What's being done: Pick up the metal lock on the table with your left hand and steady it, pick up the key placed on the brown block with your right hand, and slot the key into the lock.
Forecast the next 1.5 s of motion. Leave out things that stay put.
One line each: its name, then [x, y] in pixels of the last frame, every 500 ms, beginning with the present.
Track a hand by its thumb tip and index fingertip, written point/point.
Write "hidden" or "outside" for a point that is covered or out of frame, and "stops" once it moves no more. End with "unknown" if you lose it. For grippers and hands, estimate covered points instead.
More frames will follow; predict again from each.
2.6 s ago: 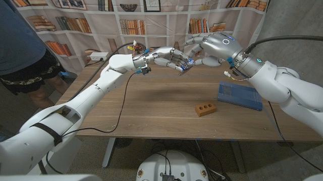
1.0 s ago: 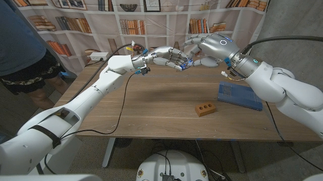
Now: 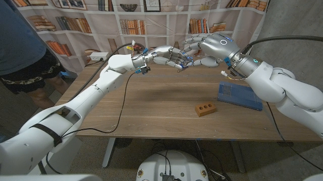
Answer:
metal lock: [184, 66] [182, 66] [178, 64] [176, 64]
small key: [188, 62] [186, 62] [182, 61] [180, 60]
left robot hand: [182, 67]/[189, 59] [180, 67]/[187, 59] [175, 66]/[183, 58] [173, 66]/[181, 57]
right robot hand: [188, 64]/[183, 53] [185, 67]/[181, 49] [182, 64]/[181, 45] [180, 62]/[180, 42]

